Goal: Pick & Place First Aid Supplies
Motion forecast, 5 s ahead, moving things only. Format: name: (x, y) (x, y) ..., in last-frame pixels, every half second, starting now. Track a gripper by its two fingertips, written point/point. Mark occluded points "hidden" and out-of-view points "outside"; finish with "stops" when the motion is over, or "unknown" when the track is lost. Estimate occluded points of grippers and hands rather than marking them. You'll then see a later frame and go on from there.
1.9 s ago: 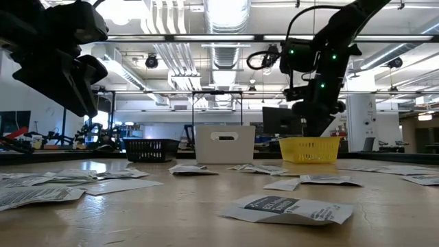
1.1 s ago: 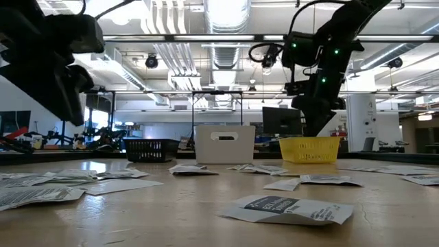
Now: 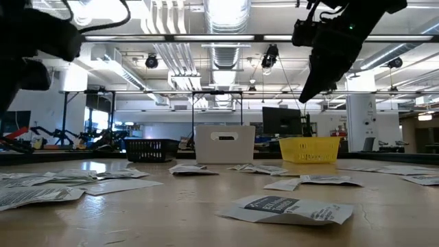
small white packet: hidden hidden hidden hidden hidden (5, 157) (43, 136) (99, 119) (147, 106) (155, 117) (155, 127)
robot's left gripper: outside outside outside outside outside outside (41, 132)/(41, 132) (92, 122)/(92, 122) (142, 103)/(142, 103) (149, 118)/(149, 118) (147, 126)/(147, 126)

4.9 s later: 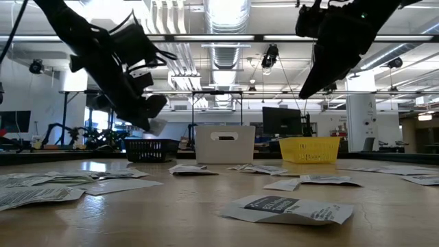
robot's left gripper: (147, 126)/(147, 126) (145, 124)/(148, 125) (156, 109)/(162, 110) (166, 96)/(169, 96) (160, 83)/(158, 81) (135, 91)/(132, 88) (130, 94)/(127, 92) stops
robot's right gripper: (301, 98)/(301, 98) (303, 95)/(302, 95) (305, 94)/(305, 95) (325, 101)/(325, 102) (343, 101)/(343, 102) (385, 70)/(383, 72) outside outside outside outside outside

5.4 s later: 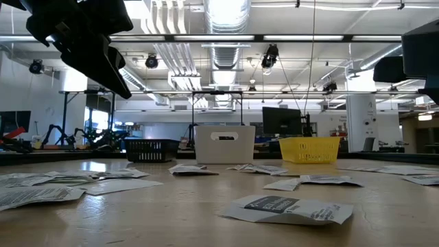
white printed packet: (425, 180) (426, 178) (418, 176) (411, 174) (383, 134) (313, 92) (251, 53) (224, 30) (213, 25) (202, 43) (192, 61)
robot's left gripper: (129, 96)/(125, 93) (129, 96)/(125, 94) (129, 96)/(125, 93) (129, 96)/(125, 94) (129, 96)/(125, 94) (148, 76)/(140, 75) (165, 51)/(151, 44) (197, 37)/(186, 29) (209, 24)/(198, 16) (205, 25)/(205, 24) (201, 51)/(200, 51)
robot's right gripper: outside outside outside outside (395, 117)/(395, 117) (324, 72)/(324, 72) (258, 32)/(257, 32) (239, 8)/(239, 8) (225, 7)/(225, 7) (219, 5)/(219, 5) (228, 29)/(228, 34)

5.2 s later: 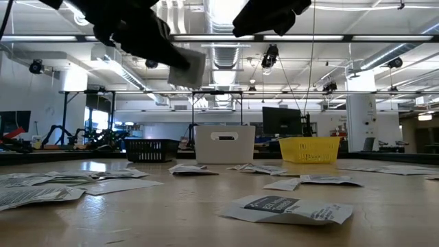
white printed packet: (187, 68) (159, 84) (147, 100) (153, 114) hidden hidden hidden hidden hidden hidden hidden
robot's left gripper: (188, 68)/(188, 68) (161, 83)/(161, 83) (149, 98)/(149, 98) (154, 111)/(154, 111) (154, 126)/(154, 126) (157, 133)/(158, 133) (155, 122)/(160, 124) (156, 103)/(160, 104) (156, 91)/(157, 90) (157, 79)/(152, 75) (154, 96)/(148, 93)
robot's right gripper: (235, 28)/(235, 35) (248, 19)/(247, 24) (261, 19)/(261, 21) (263, 29)/(263, 29) (267, 52)/(268, 52) (272, 61)/(273, 61) (271, 62)/(272, 63) (268, 59)/(270, 60) (260, 49)/(262, 53) (255, 54)/(257, 58) (272, 82)/(270, 86)

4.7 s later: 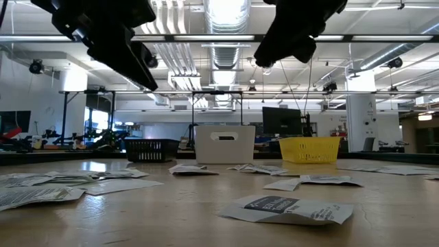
small pale yellow sachet: (285, 174) (285, 174) (285, 174) (285, 174) (285, 174) (285, 174) (285, 174) (280, 139) (276, 110) (283, 106) (290, 103)
robot's left gripper: (154, 89)/(149, 85) (154, 96)/(149, 93) (133, 108)/(128, 105) (124, 112)/(118, 109) (128, 111)/(122, 109) stops
robot's right gripper: (257, 61)/(258, 66) (278, 89)/(275, 92) (296, 75)/(292, 77) (300, 120)/(293, 118) (281, 160)/(274, 155) (279, 176)/(274, 171) (279, 177)/(278, 177) (281, 165)/(281, 165) (271, 104)/(271, 104) (281, 97)/(281, 97) (285, 100)/(285, 100)

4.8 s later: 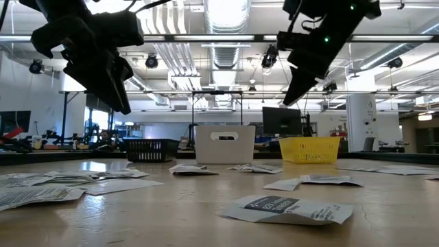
small pale yellow sachet: (287, 104) (297, 102) (308, 119) hidden hidden hidden hidden hidden hidden hidden hidden
robot's left gripper: (127, 111)/(122, 110) (127, 111)/(122, 110) (128, 111)/(122, 109) (130, 110)/(124, 108) (131, 109)/(125, 107) (130, 109)/(125, 107) (112, 112)/(105, 105) (64, 133)/(63, 125) (76, 105)/(75, 96) (65, 143)/(62, 140) (81, 164)/(78, 165)
robot's right gripper: (286, 104)/(286, 104) (286, 103)/(286, 103) (297, 122)/(297, 122) (302, 128)/(302, 128) (298, 125)/(303, 126) (276, 101)/(279, 105) (277, 80)/(278, 83) stops

